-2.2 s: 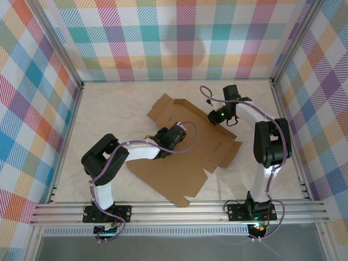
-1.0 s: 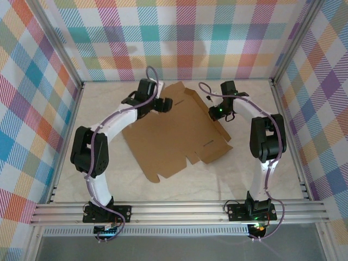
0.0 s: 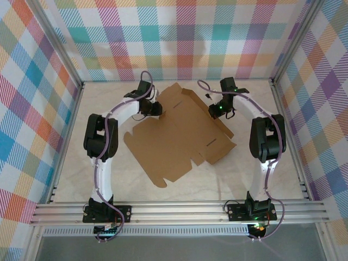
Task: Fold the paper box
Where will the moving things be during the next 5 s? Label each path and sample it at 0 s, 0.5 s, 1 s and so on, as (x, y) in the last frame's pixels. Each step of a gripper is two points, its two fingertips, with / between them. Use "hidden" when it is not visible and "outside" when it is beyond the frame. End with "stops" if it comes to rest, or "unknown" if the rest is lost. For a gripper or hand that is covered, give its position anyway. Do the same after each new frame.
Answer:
brown cardboard box: (178, 133) (178, 135) (179, 136) (179, 137) (180, 138) (181, 139) (182, 137) (182, 134) (183, 132) (184, 130) (184, 128)
robot's left gripper: (158, 111)/(162, 112) (166, 119)/(168, 120) (168, 122)/(168, 122) (166, 119)/(171, 120) (157, 107)/(170, 107) (142, 103)/(158, 99) (124, 101)/(139, 95) (120, 103)/(134, 96) (120, 104)/(134, 96) (148, 127)/(156, 124) (168, 133)/(170, 132)
robot's right gripper: (213, 113)/(213, 113) (214, 115)/(214, 115) (214, 115)/(214, 115) (214, 115)/(214, 115) (214, 112)/(214, 112) (213, 116)/(213, 116) (208, 112)/(208, 112) (204, 101)/(204, 101) (201, 95)/(201, 94) (197, 90)/(197, 90) (197, 97)/(197, 96)

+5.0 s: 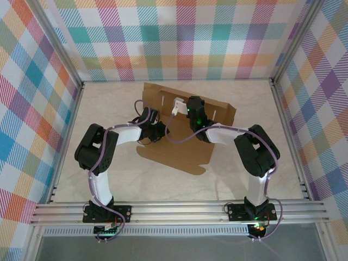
brown cardboard box: (184, 128) (182, 131) (177, 138) (177, 136) (177, 132) (177, 132) (176, 132) (175, 132) (176, 133) stops
robot's left gripper: (168, 133)/(169, 132) (167, 133)/(168, 132) (161, 136)/(165, 133) (149, 138)/(156, 134) (114, 113)/(122, 105) (108, 104)/(116, 95) (113, 82)/(124, 75) (131, 87)/(137, 83) (140, 100)/(145, 97) (146, 107)/(151, 104) (145, 111)/(150, 109)
robot's right gripper: (197, 97)/(197, 97) (192, 105)/(192, 105) (192, 107)/(192, 107) (189, 104)/(189, 104) (188, 102)/(188, 102) (188, 104)/(188, 103) (188, 104)/(188, 104) stops

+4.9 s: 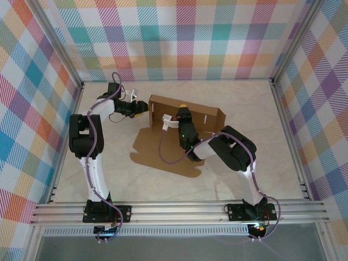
robot's left gripper: (145, 111)/(150, 110) (144, 109)/(151, 109) (145, 110)/(151, 112) (146, 113)/(152, 116) (148, 113)/(153, 116) (149, 113)/(153, 115) (147, 113)/(151, 114) (149, 112)/(153, 113) (150, 110)/(154, 111) (152, 109)/(154, 109) (153, 108)/(158, 109)
robot's right gripper: (186, 106)/(186, 106) (187, 106)/(187, 106) (187, 107)/(187, 107) (187, 107)/(187, 107) (185, 108)/(185, 108) (184, 108)/(184, 108) (182, 111)/(182, 111) stops

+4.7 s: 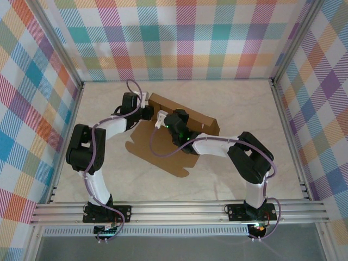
brown cardboard box: (171, 134) (171, 134) (171, 134) (174, 133) (185, 129) (185, 131) (185, 136) (185, 140) (183, 143) (182, 143) (181, 146)
robot's left gripper: (153, 108)/(155, 109) (154, 107)/(158, 108) (155, 107)/(157, 108) (156, 108)/(157, 108) (159, 109)/(160, 109) (161, 110)/(161, 110) (164, 115)/(164, 115) (164, 115)/(166, 116) (163, 117)/(167, 119) (164, 116)/(168, 117) (165, 119)/(167, 120)
robot's right gripper: (181, 110)/(181, 110) (181, 111)/(181, 111) (182, 111)/(182, 111) (177, 117)/(180, 111) (171, 117)/(180, 105) (182, 84)/(195, 80) (169, 100)/(180, 99) (167, 104)/(175, 104) (168, 104)/(175, 105) (168, 104)/(174, 106) (169, 108)/(173, 110)

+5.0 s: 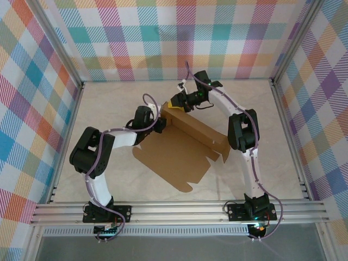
brown cardboard box: (181, 146) (183, 151) (183, 153) (184, 151) (184, 152) (185, 152) (187, 151) (186, 152) stops
robot's right gripper: (169, 108)/(173, 110) (169, 112)/(173, 114) (168, 114)/(171, 116) (168, 113)/(172, 115) (167, 113)/(171, 116) (168, 112)/(171, 115) (168, 112)/(173, 115) (168, 115)/(172, 117) (169, 115)/(172, 117) stops

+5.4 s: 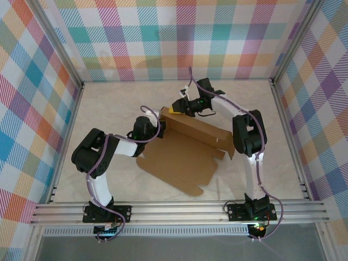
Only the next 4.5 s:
brown cardboard box: (184, 150) (183, 145) (182, 140) (182, 125) (180, 116) (179, 112) (178, 111) (178, 112) (179, 114) (180, 116)
robot's left gripper: (165, 121)/(166, 121) (161, 120)/(161, 120) (160, 119)/(161, 119) (158, 117)/(158, 117) (155, 115)/(155, 115) (158, 112)/(158, 111) (158, 111)/(158, 111) (155, 112)/(155, 112) stops
robot's right gripper: (170, 112)/(176, 116) (178, 98)/(188, 101) (200, 87)/(211, 90) (216, 88)/(227, 92) (225, 93)/(236, 99) (222, 92)/(227, 99) (209, 93)/(212, 99) (213, 97)/(218, 101) (210, 96)/(214, 99) (214, 101)/(214, 101)

